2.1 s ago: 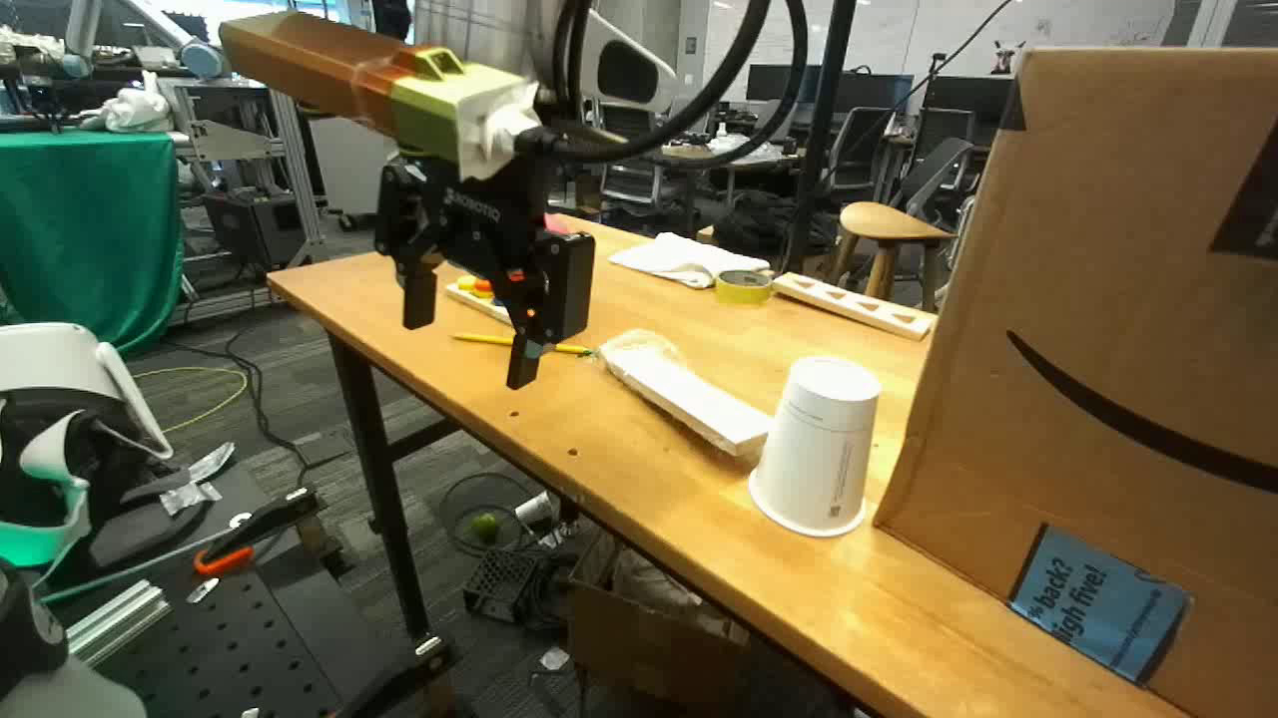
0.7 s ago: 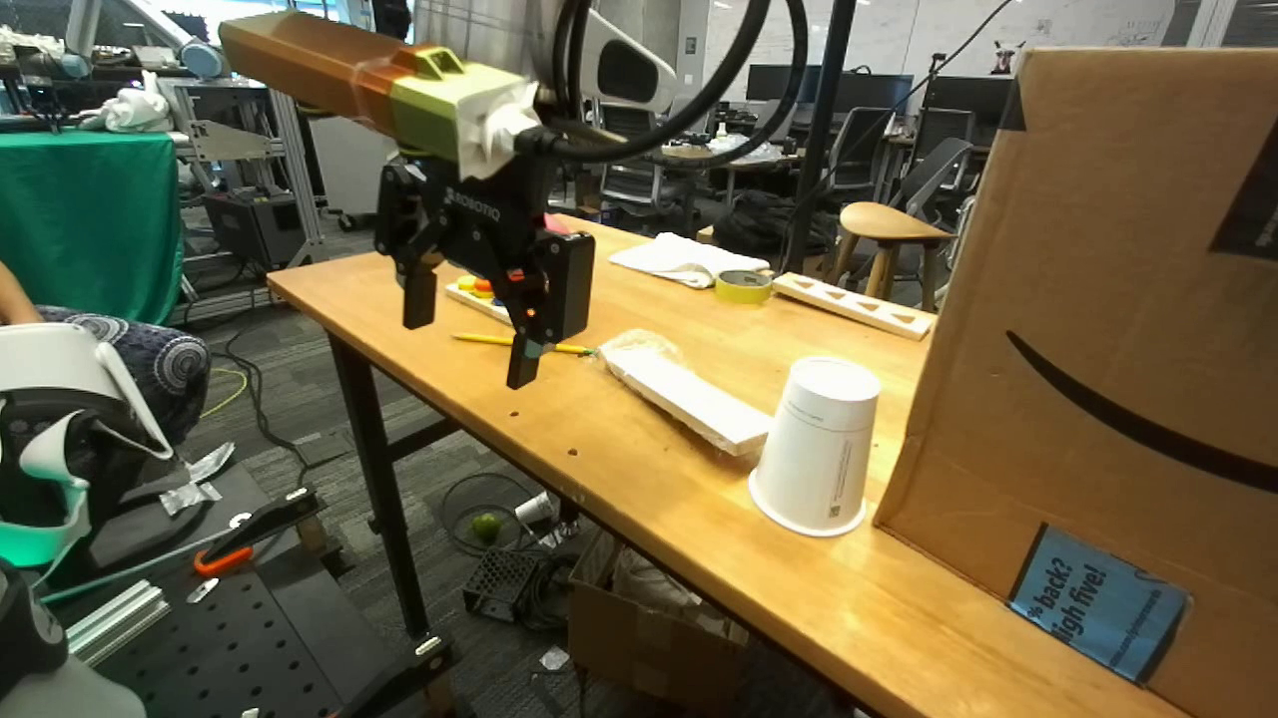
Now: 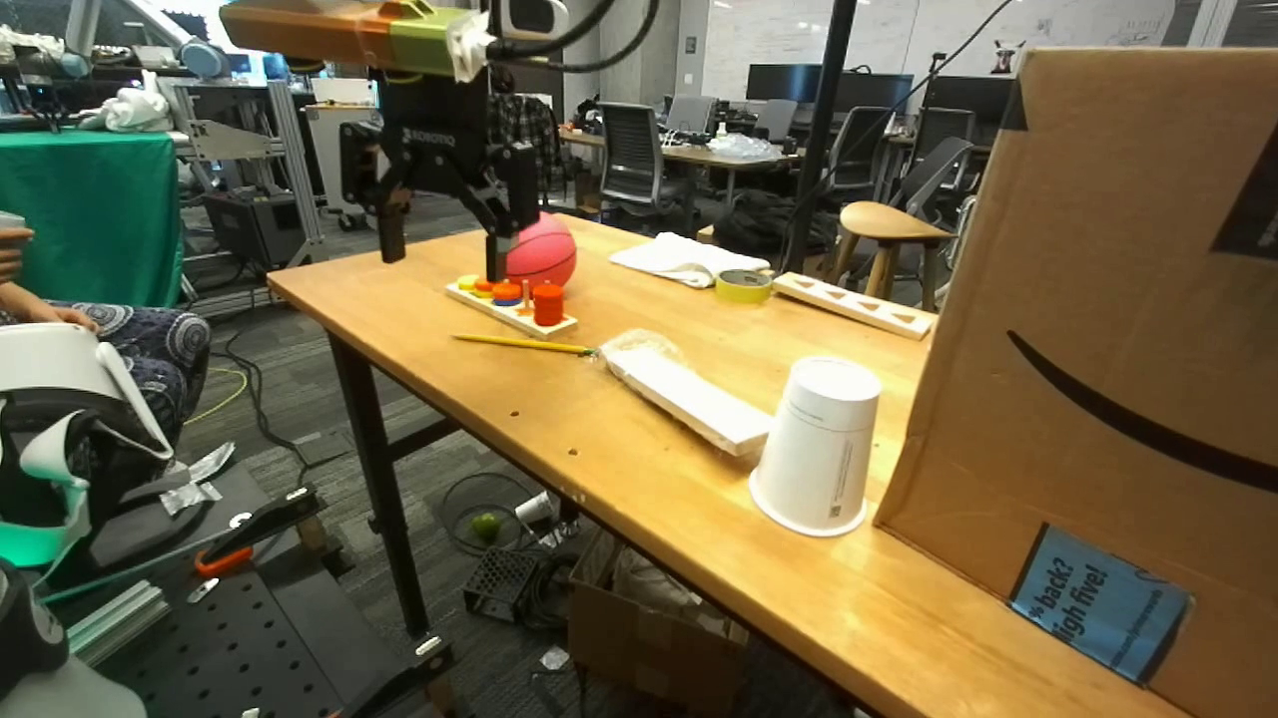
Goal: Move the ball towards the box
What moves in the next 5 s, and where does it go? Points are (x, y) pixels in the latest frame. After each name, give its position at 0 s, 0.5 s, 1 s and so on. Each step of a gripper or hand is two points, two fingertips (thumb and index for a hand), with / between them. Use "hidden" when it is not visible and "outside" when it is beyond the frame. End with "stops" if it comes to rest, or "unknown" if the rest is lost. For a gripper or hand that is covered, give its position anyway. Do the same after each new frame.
pink mini basketball: (533, 251) (533, 251) (533, 251) (533, 251) (533, 251) (533, 251) (533, 251) (601, 274) (672, 302) (710, 320) (718, 324)
human hand on the right: (16, 225)/(32, 235) (71, 239)/(114, 241) (144, 237)/(178, 235) (176, 263)/(208, 256) (208, 289)/(238, 277) (194, 323)/(227, 313) (151, 349)/(175, 345) outside outside outside outside
human hand on the left: (74, 323)/(98, 329) (65, 308)/(83, 310) (44, 295)/(66, 291) (57, 293)/(74, 292) (70, 291)/(82, 293) (75, 299)/(93, 299) (81, 306)/(103, 303) (84, 311)/(106, 309) (80, 313)/(102, 311) stops
gripper: (494, 280)/(399, 263) (459, 200)/(371, 200) (456, 166)/(377, 173) (448, 131)/(380, 143) (453, 142)/(393, 154) (473, 184)/(419, 193) (511, 229)/(458, 233) (639, 253)/(578, 255) (792, 223)/(703, 236) (755, 146)/(651, 171) (605, 158)/(515, 177)

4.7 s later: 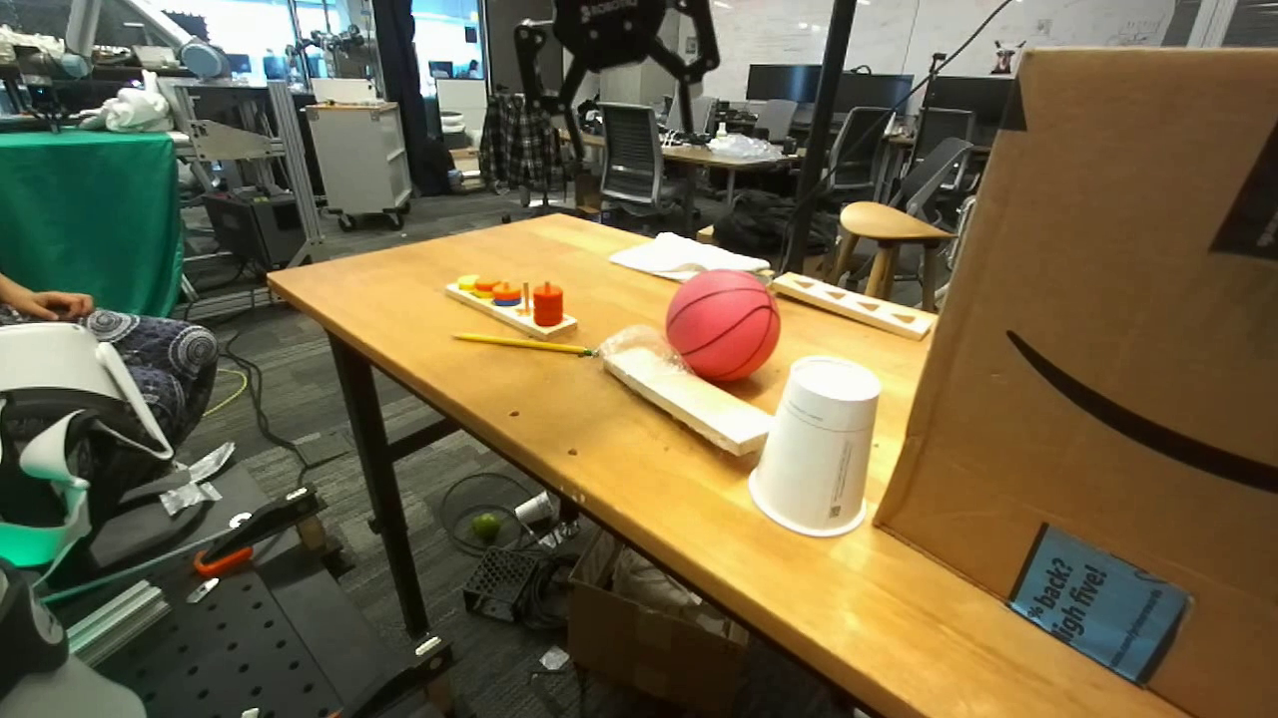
pink mini basketball: (723, 325) (714, 323) (707, 321) (708, 322) (716, 326) (731, 328) (715, 324) (698, 317) (691, 315) (689, 315) (705, 320)
gripper: (687, 134)/(588, 157) (559, 194)/(475, 210) (542, 282)/(462, 283) (597, 306)/(521, 294) (650, 325)/(575, 308) (696, 240)/(622, 229) (732, 208)/(659, 216) (636, 233)/(576, 249) (590, 226)/(534, 246) (593, 278)/(536, 287) (605, 293)/(547, 289)

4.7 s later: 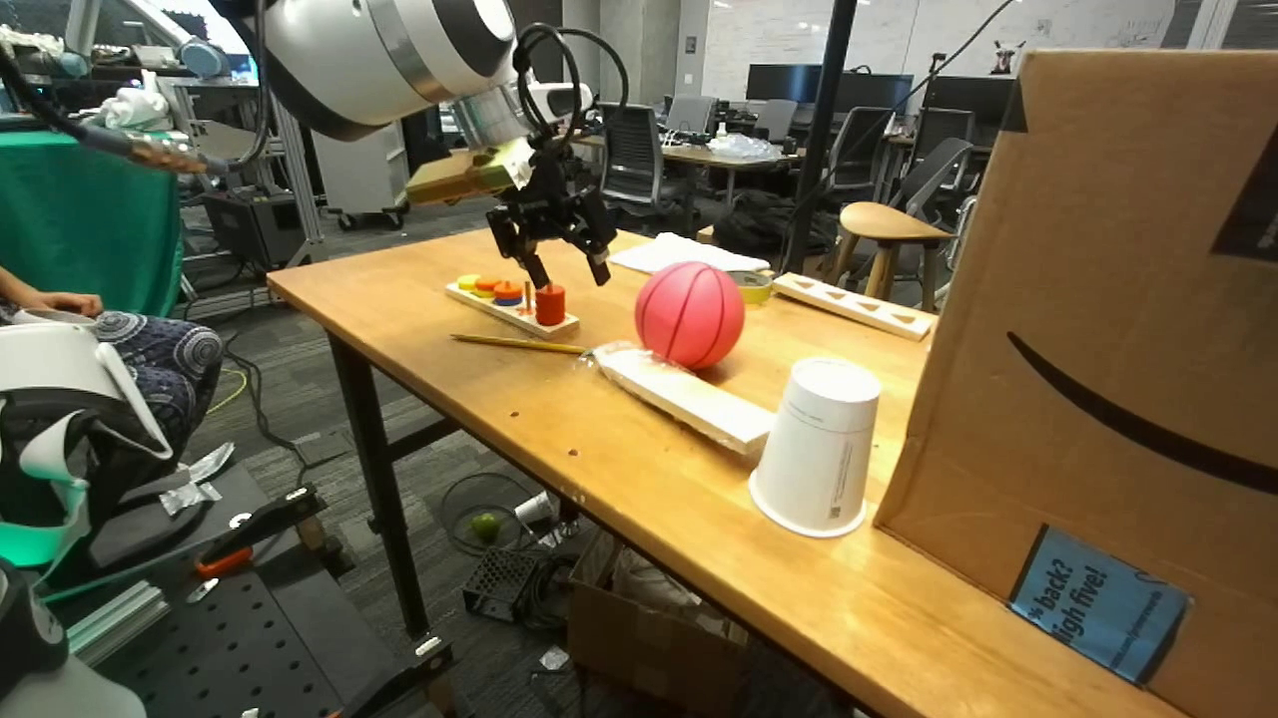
pink mini basketball: (689, 315) (718, 324) (747, 333) (769, 340) (777, 343) (751, 336) (725, 329) (720, 328) stops
wooden peg toy with colored rings: (513, 305) (534, 308) (555, 311) (569, 313) stops
gripper: (601, 282)/(544, 286) (621, 298)/(563, 291) (689, 302)/(625, 299) (781, 291)/(707, 296) (788, 293)/(715, 302) (791, 233)/(722, 267) (750, 249)/(685, 282) (645, 272)/(589, 287) (593, 265)/(534, 272) (594, 272)/(528, 269) (598, 279)/(531, 271)

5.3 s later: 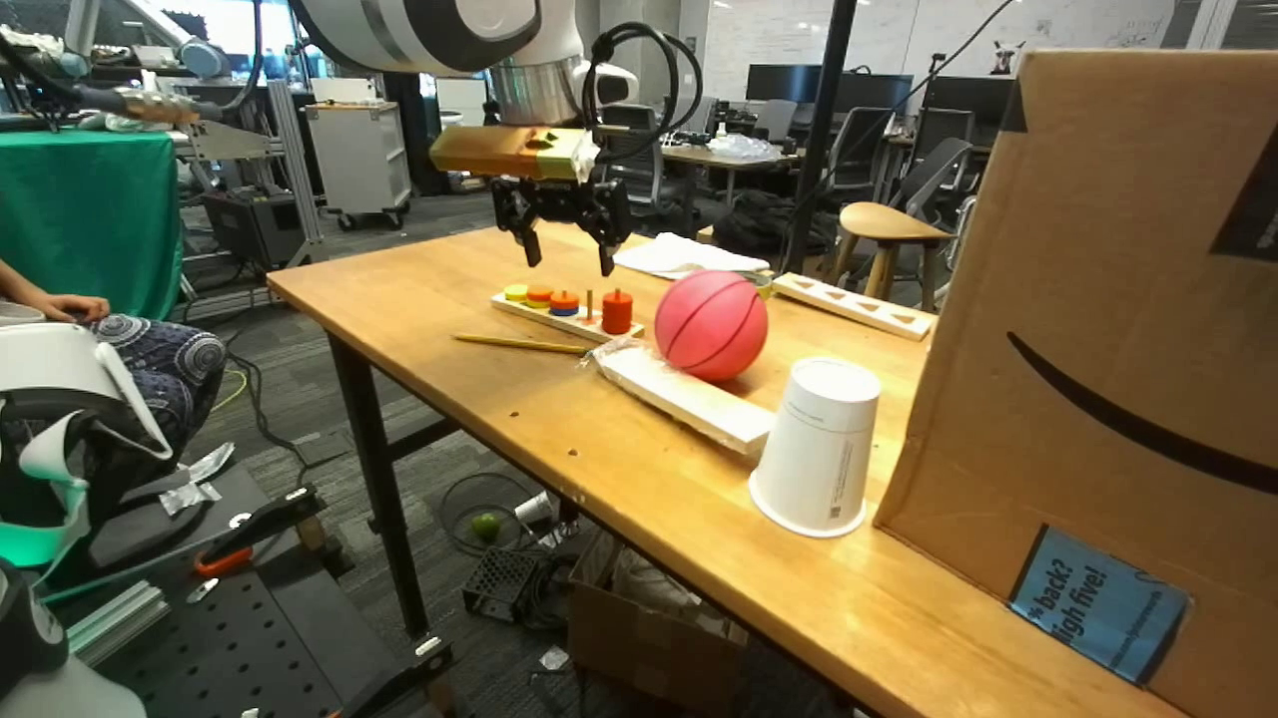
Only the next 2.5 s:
pink mini basketball: (711, 325) (728, 329) (744, 333) (808, 347) (837, 373) (816, 370)
gripper: (606, 274)/(538, 266) (611, 296)/(545, 285) (641, 323)/(574, 309) (804, 233)/(718, 242) (837, 137)/(748, 176) (767, 163)/(690, 197)

